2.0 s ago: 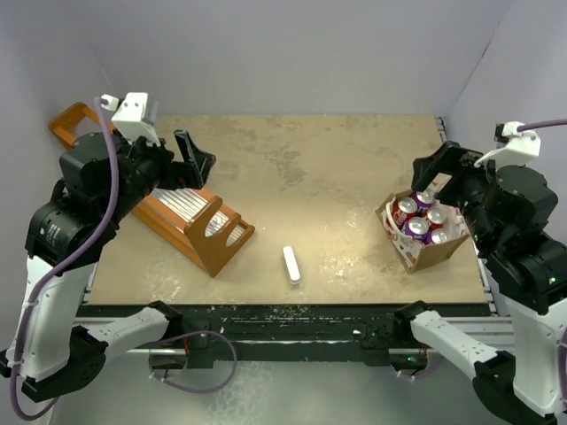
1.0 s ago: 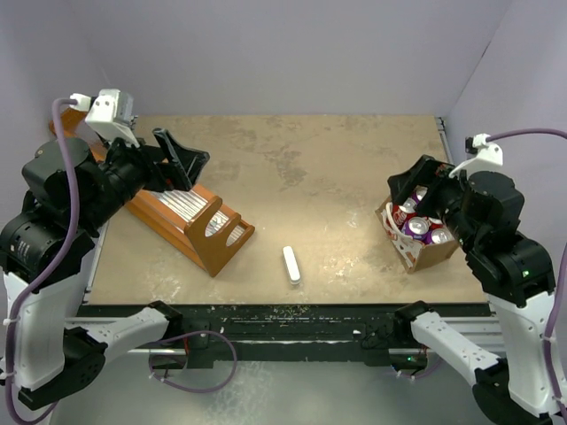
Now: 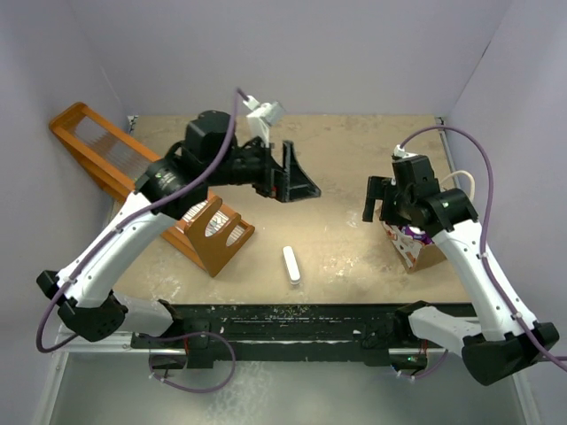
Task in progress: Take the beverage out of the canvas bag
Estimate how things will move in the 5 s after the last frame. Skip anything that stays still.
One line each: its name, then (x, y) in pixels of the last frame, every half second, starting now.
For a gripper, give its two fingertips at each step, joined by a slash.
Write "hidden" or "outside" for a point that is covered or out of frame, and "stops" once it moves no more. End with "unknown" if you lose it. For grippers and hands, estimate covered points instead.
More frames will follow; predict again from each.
brown canvas bag: (423, 232) (415, 233) (397, 235) (361, 239) (344, 240) stops
red soda can: hidden hidden (375, 219) (342, 223) (328, 225) stops
purple soda can: hidden hidden (386, 212) (361, 215) (348, 217) hidden (348, 217) hidden hidden hidden hidden
purple soda can: (414, 231) (407, 233) (389, 236) (351, 241) (332, 243) stops
red soda can: hidden hidden (400, 231) (372, 234) (353, 236) stops
purple soda can: (435, 242) (428, 243) (408, 247) (372, 253) (353, 255) stops
robot's left gripper: (297, 182)/(319, 190) (303, 192)/(326, 202) (297, 192)/(321, 201) (285, 191)/(311, 201) (282, 198)/(308, 205) (294, 216)/(320, 221) (282, 213)/(312, 217) (291, 223)/(305, 225) (297, 227)/(298, 227) (299, 226)/(300, 226) (303, 227)/(304, 227)
robot's right gripper: (366, 214)/(398, 217) (366, 219)/(370, 219) (340, 213)/(341, 213) (296, 215)/(297, 215) (283, 210)/(300, 214) (316, 226)/(343, 228) (332, 224)/(364, 227) (328, 223)/(353, 221) (320, 221)/(343, 220) (319, 222)/(340, 227) (315, 222)/(338, 230)

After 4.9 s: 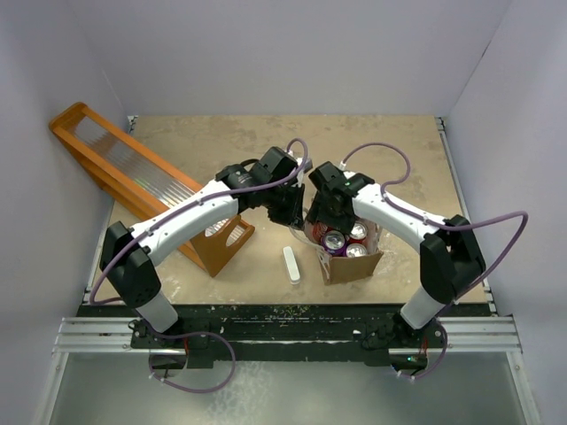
red soda can: (326, 225) (325, 224) (327, 220) (330, 215) (337, 208) (353, 191) hidden hidden hidden (390, 174) (390, 176)
robot's right gripper: (316, 223)/(338, 231) (316, 219)/(337, 226) (317, 215)/(339, 220) (321, 212)/(344, 215) (327, 204)/(350, 207) (354, 189)/(379, 193) (365, 166)/(389, 170) (378, 163)/(400, 168) (380, 172)/(400, 178) stops

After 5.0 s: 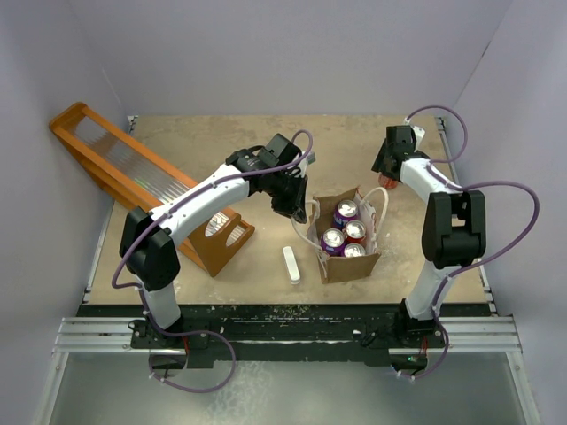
robot's right gripper: (382, 169)/(401, 177) (382, 160)/(409, 169) (384, 166)/(411, 177) (377, 176)/(404, 189) (368, 176)/(393, 189) (332, 181)/(357, 189) (333, 211)/(360, 215) (335, 209)/(362, 211) (333, 211)/(359, 212) (332, 214)/(357, 215) (334, 216)/(356, 217)

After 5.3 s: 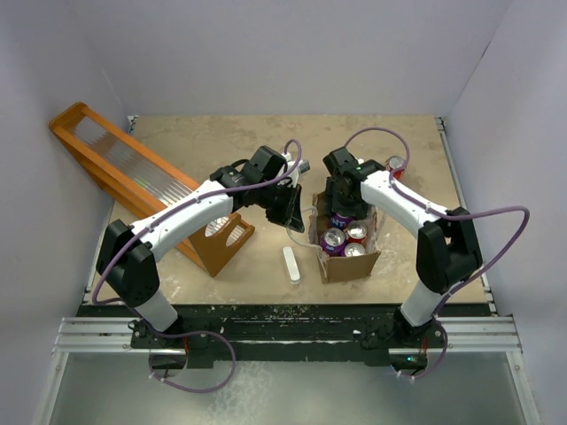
purple soda can: (343, 217) (341, 209) (347, 196) (366, 177) (390, 172) (411, 188) (421, 193) (429, 181) (427, 178) stops
robot's right gripper: (332, 216)/(354, 218) (332, 203)/(354, 208) (340, 192)/(362, 200) (360, 158)/(380, 171) (393, 162)/(414, 177) (407, 181)/(428, 196) (421, 189)/(437, 203) (428, 171)/(443, 184) (424, 170)/(439, 183) (418, 170)/(437, 184) (421, 182)/(447, 202)

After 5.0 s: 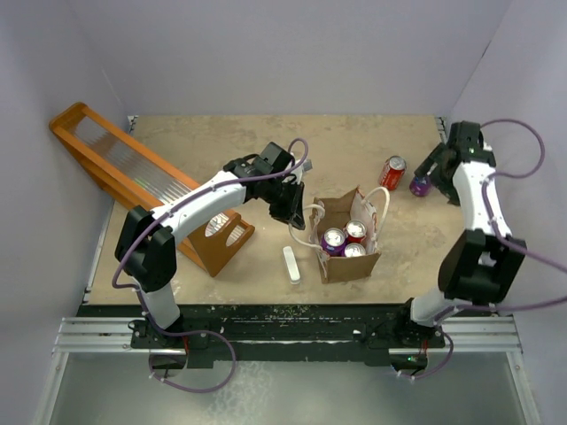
purple soda can: (332, 243) (332, 243) (332, 243) (332, 243) (332, 243) (332, 243) (333, 243) (332, 240) (335, 230) (349, 207) (385, 164)
robot's right gripper: (422, 181)/(448, 200) (405, 195)/(433, 213) (345, 172)/(372, 180) (323, 212)/(352, 222) (319, 228)/(346, 238) (321, 235)/(346, 243) (322, 238)/(344, 245) (321, 236)/(343, 243) (323, 225)/(345, 234) (341, 196)/(364, 206) (383, 160)/(409, 169)

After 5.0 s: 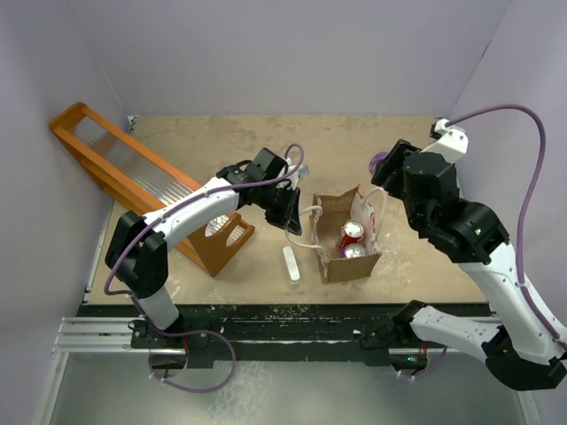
purple soda can: (385, 164) hidden (399, 202) (398, 198) stops
robot's left gripper: (300, 233)/(301, 233) (304, 222)/(305, 222) (303, 225)/(304, 225) (301, 224)/(302, 224) (302, 223)/(303, 223) (301, 224)/(302, 224) (302, 227)/(303, 227) (304, 233)/(305, 233) stops
robot's right gripper: (381, 162)/(407, 171) (407, 155)/(430, 167) (393, 196)/(412, 207) (394, 189)/(410, 202) (394, 186)/(410, 199) (390, 183)/(408, 198) (394, 184)/(418, 205) (395, 208)/(421, 229) (366, 151)/(389, 166) (331, 197)/(362, 208) (337, 216)/(368, 225)

